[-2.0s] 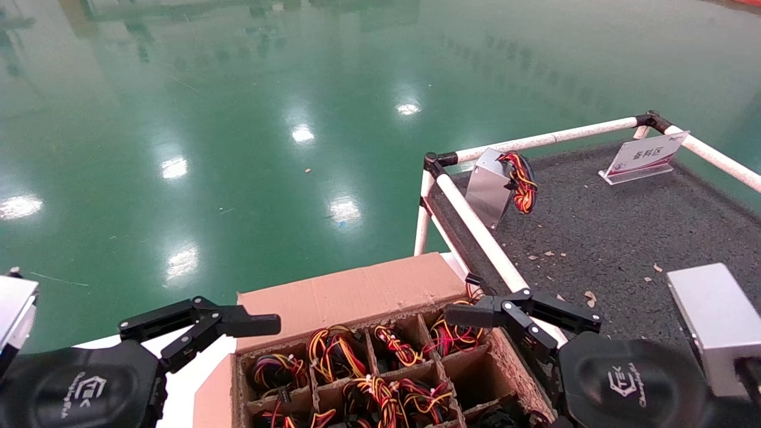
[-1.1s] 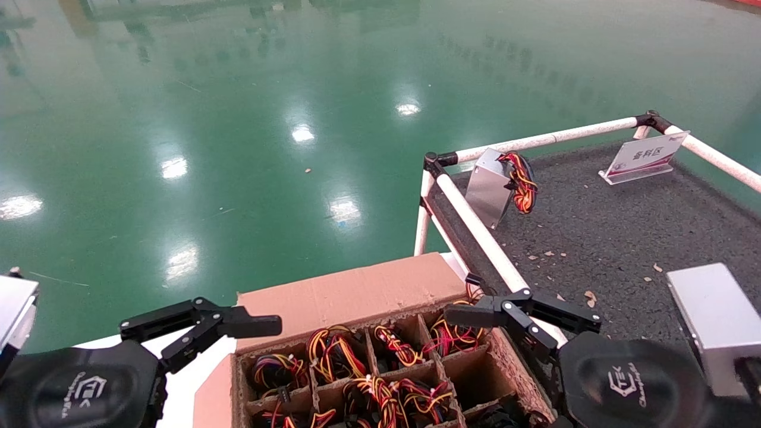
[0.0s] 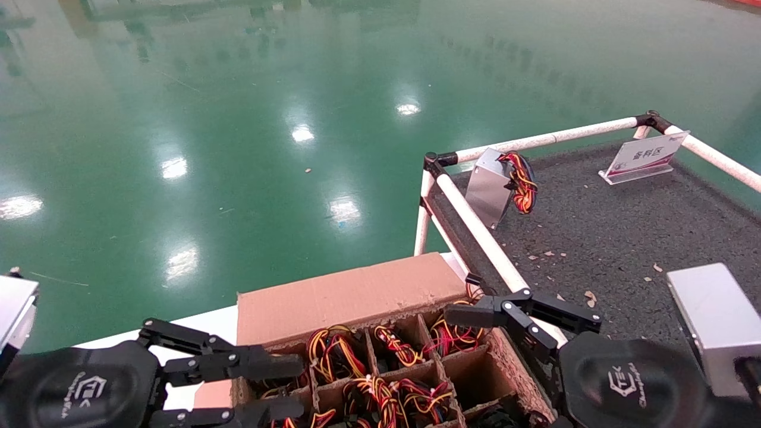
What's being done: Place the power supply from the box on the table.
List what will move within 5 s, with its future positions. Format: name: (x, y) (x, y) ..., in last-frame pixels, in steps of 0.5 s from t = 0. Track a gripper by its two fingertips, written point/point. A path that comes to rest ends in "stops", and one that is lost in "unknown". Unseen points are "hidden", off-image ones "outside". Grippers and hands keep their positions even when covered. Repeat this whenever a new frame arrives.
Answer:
silver power supply with coloured cables: (420, 413) (420, 413) (420, 413) (420, 413) (420, 413) (420, 413) (420, 413) (419, 413) (419, 413) (415, 406) (421, 357)
left gripper: (302, 366)/(302, 409) (301, 380)/(302, 392) (300, 379)/(302, 394) (298, 356)/(299, 416) (287, 333)/(290, 427) (280, 324)/(283, 427) stops
right gripper: (445, 314)/(457, 427) (445, 314)/(457, 427) (449, 325)/(461, 427) (488, 364)/(500, 427) (476, 381)/(487, 427) (447, 370)/(453, 427) (431, 369)/(437, 427) (426, 379)/(430, 424) (411, 394)/(413, 413) (398, 380)/(398, 390) (410, 276)/(408, 286)

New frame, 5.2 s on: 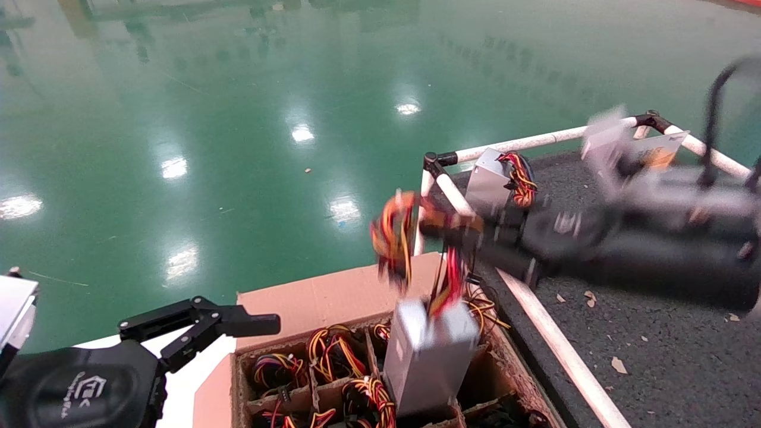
silver power supply with coloured cables: (426, 329) (508, 241) (590, 152) (588, 198) (577, 211) (574, 200) (560, 200) (547, 202) stops
right gripper: (420, 220)/(417, 231) (521, 110)/(517, 118) (622, 0)/(617, 5) (616, 80)/(610, 86) (601, 119)/(595, 125) (593, 123)/(587, 129) (581, 120)/(575, 126) (568, 123)/(562, 129) (560, 131)/(554, 137) (554, 134)/(547, 139) (565, 121)/(544, 122)

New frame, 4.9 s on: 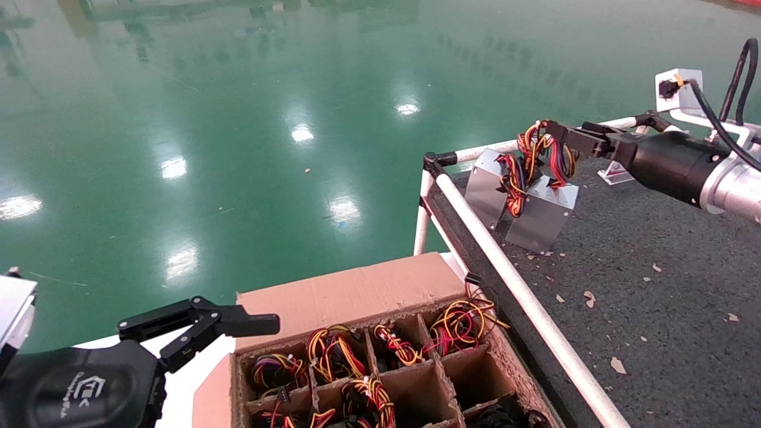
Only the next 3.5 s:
right gripper: (559, 125)/(545, 126) (587, 105)/(540, 106) (574, 102)/(529, 108) (543, 124)/(503, 147) (498, 182)/(467, 238) (447, 317)/(457, 427) (442, 326)/(455, 427) (445, 317)/(457, 427)

